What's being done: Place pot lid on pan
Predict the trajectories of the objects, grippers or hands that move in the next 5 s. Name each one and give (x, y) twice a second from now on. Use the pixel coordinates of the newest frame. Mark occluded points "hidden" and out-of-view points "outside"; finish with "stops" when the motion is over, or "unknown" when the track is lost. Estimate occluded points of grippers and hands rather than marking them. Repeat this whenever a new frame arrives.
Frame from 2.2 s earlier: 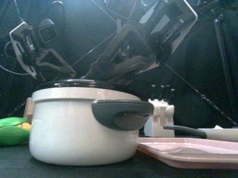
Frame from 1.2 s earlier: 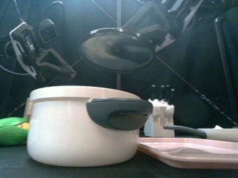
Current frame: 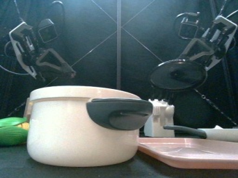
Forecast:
glass pot lid with black rim: (178, 74) (186, 80) (192, 81) (197, 81) (203, 89) (210, 94) (216, 98) (220, 103) (223, 108) (226, 114) (228, 119)
robot's right gripper: (180, 65) (189, 68) (193, 73) (197, 70) (205, 78) (211, 85) (218, 88) (222, 90) (224, 93) (228, 98) (229, 104)

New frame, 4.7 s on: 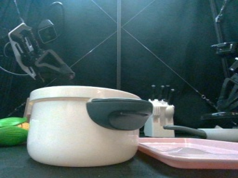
glass pot lid with black rim: (227, 116) (228, 120) (225, 125) (224, 126) (223, 124) (226, 125) (226, 128) (225, 128) (222, 128) stops
robot's right gripper: (229, 101) (228, 104) (225, 110) (226, 111) (223, 106) (226, 109) (226, 112) (225, 113) (222, 111) (221, 110) (219, 106)

